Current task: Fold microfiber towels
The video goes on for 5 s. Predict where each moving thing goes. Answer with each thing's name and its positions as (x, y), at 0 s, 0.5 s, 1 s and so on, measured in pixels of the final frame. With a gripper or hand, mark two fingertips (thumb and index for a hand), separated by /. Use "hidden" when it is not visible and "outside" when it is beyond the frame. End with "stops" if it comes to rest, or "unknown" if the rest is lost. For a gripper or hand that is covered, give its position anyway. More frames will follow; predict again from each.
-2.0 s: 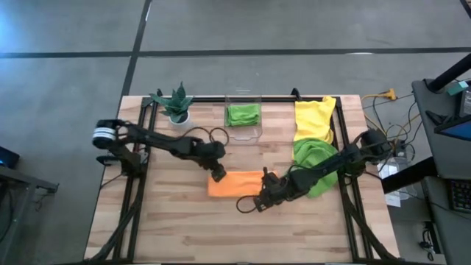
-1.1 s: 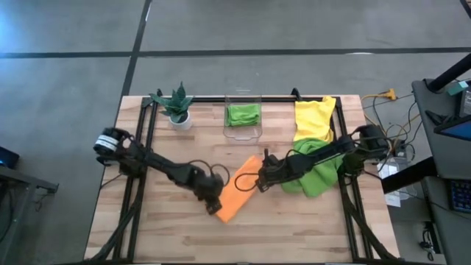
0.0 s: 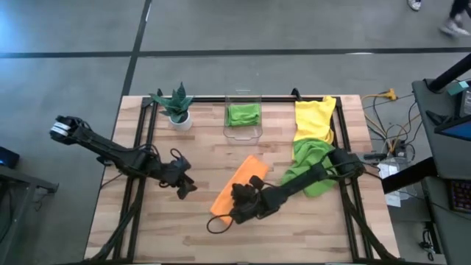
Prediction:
robot's left gripper: (194, 182)/(197, 188) (195, 185)/(197, 191) (196, 188)/(198, 195) (201, 194)/(203, 200) (202, 197)/(204, 203) (202, 197)/(204, 203) (204, 198)/(206, 203) stops
robot's right gripper: (234, 196)/(238, 190) (236, 196)/(240, 191) (241, 190)/(244, 186) (237, 193)/(240, 188) (239, 198)/(242, 194) (239, 195)/(239, 195) (240, 196)/(240, 195) (238, 195)/(242, 188) (241, 193)/(246, 187) (243, 195)/(244, 192) (246, 189)/(246, 189)

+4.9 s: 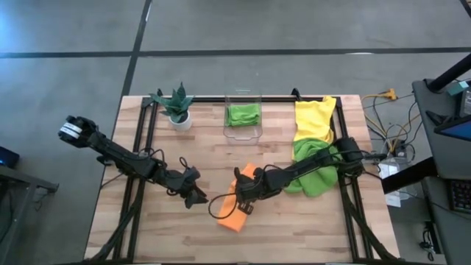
orange microfiber towel: (241, 197) (248, 171) (244, 180) (235, 196) (230, 163) (236, 154) (239, 172) (232, 195) (222, 171) (217, 119) (213, 110)
robot's left gripper: (206, 196)/(208, 201) (211, 192)/(213, 196) (212, 190)/(214, 195) (212, 190)/(214, 195) (210, 194)/(211, 198) (210, 186)/(211, 191) (211, 185)/(211, 190) (210, 186)/(211, 190) (207, 186)/(207, 190) (203, 175)/(204, 179) (205, 168)/(207, 172)
robot's right gripper: (245, 192)/(245, 192) (258, 163)/(258, 163) (252, 161)/(252, 161) (239, 198)/(239, 198) (239, 157)/(239, 157) (246, 144)/(246, 144) (244, 162)/(244, 162) (235, 202)/(235, 202) (231, 168)/(231, 168) (225, 116)/(225, 116) (220, 104)/(220, 104)

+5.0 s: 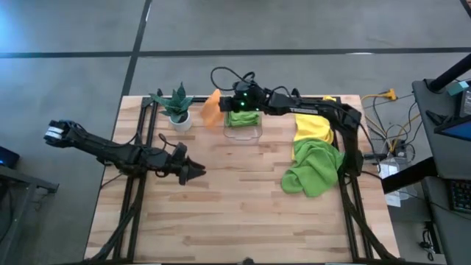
orange microfiber towel: (213, 110) (222, 110) (230, 110) (239, 112) (244, 114) stops
hand on the right: outside outside outside outside outside outside (260, 255)/(262, 247) (263, 249)/(262, 238) (258, 252)/(256, 241) (258, 254)/(257, 243) (269, 252)/(270, 241)
robot's right gripper: (220, 104)/(220, 104) (231, 101)/(231, 101) (248, 107)/(248, 107) (256, 110)/(256, 110) (257, 109)/(261, 108) (237, 113)/(239, 108) (240, 117)/(241, 109) (237, 114)/(238, 105) (233, 112)/(234, 103) (234, 119)/(234, 110) (250, 110)/(250, 102)

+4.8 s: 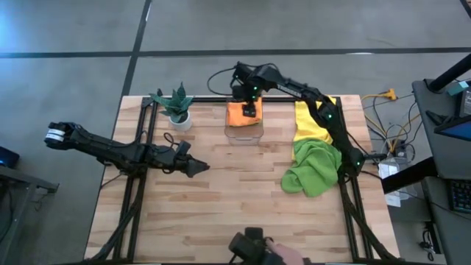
yellow microfiber towel: (313, 125) (313, 125) (313, 125) (313, 125) (313, 125) (313, 125) (313, 125) (310, 126) (298, 134) (267, 156) (249, 151)
clear plastic container: (244, 117) (245, 117) (248, 118) (255, 118) stops
hand on the right: (266, 252)/(267, 241) (273, 252)/(275, 242) (278, 252)/(281, 241) (281, 252)/(285, 239) outside outside outside outside outside outside outside
robot's left gripper: (207, 164)/(210, 167) (207, 166)/(210, 169) (205, 166)/(207, 168) (205, 166)/(207, 169) (205, 167)/(207, 170) (207, 164)/(209, 167) (207, 163)/(209, 166) (208, 164)/(209, 166) (209, 165)/(209, 167) (212, 169)/(208, 179) (227, 150)/(230, 162)
robot's right gripper: (244, 111)/(244, 102) (254, 112)/(254, 104) (262, 120)/(261, 112) (259, 102)/(261, 94) (282, 111)/(287, 105) (291, 122)/(299, 121) (295, 131)/(304, 130) (297, 126)/(298, 126) (298, 117)/(298, 117) (276, 138)/(276, 138) (253, 137)/(253, 137)

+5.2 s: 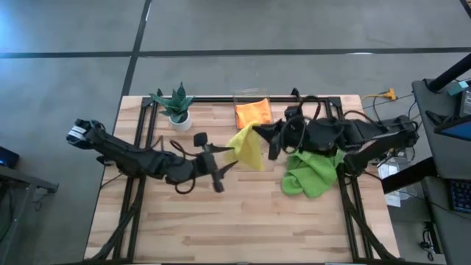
yellow microfiber towel: (247, 146) (258, 131) (257, 135) (255, 138) (249, 141) (244, 138) (239, 139) (243, 151) (243, 143) (244, 153) (241, 149)
robot's left gripper: (233, 146)/(237, 158) (239, 138)/(245, 148) (232, 124)/(241, 132) (229, 122)/(238, 130) (232, 122)/(241, 130) (227, 119)/(228, 120) (216, 118)/(216, 118) (219, 143)/(219, 143) (215, 130)/(215, 130) (219, 149)/(219, 149) (217, 147)/(217, 147)
robot's right gripper: (254, 126)/(254, 126) (257, 111)/(257, 111) (256, 112)/(256, 112) (254, 117)/(254, 117) (251, 125)/(251, 125) (252, 136)/(252, 136) (261, 142)/(261, 142) (264, 130)/(264, 130) (265, 123)/(265, 123) (264, 145)/(264, 145) (263, 153)/(263, 153)

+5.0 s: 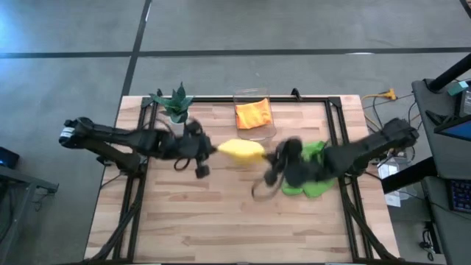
yellow microfiber towel: (241, 149) (236, 194) (236, 208) (236, 210) (236, 210) (236, 210) (236, 210) (236, 210) (245, 207) (242, 201) (236, 194)
robot's left gripper: (217, 147)/(217, 147) (216, 214)/(216, 214) (215, 211)/(212, 217) (216, 197)/(215, 206) (217, 177)/(218, 185) (221, 176)/(222, 184) (221, 177)/(222, 185) (219, 177)/(219, 185) (216, 177)/(217, 185) (208, 175)/(209, 183) (198, 163)/(200, 171)
robot's right gripper: (263, 153)/(263, 153) (258, 217)/(258, 217) (254, 226)/(256, 219) (252, 211)/(254, 205) (232, 185)/(235, 180) (230, 189)/(231, 182) (226, 190)/(227, 185) (235, 182)/(235, 182) (275, 188)/(275, 188) (297, 183)/(298, 183) (288, 182)/(288, 181)

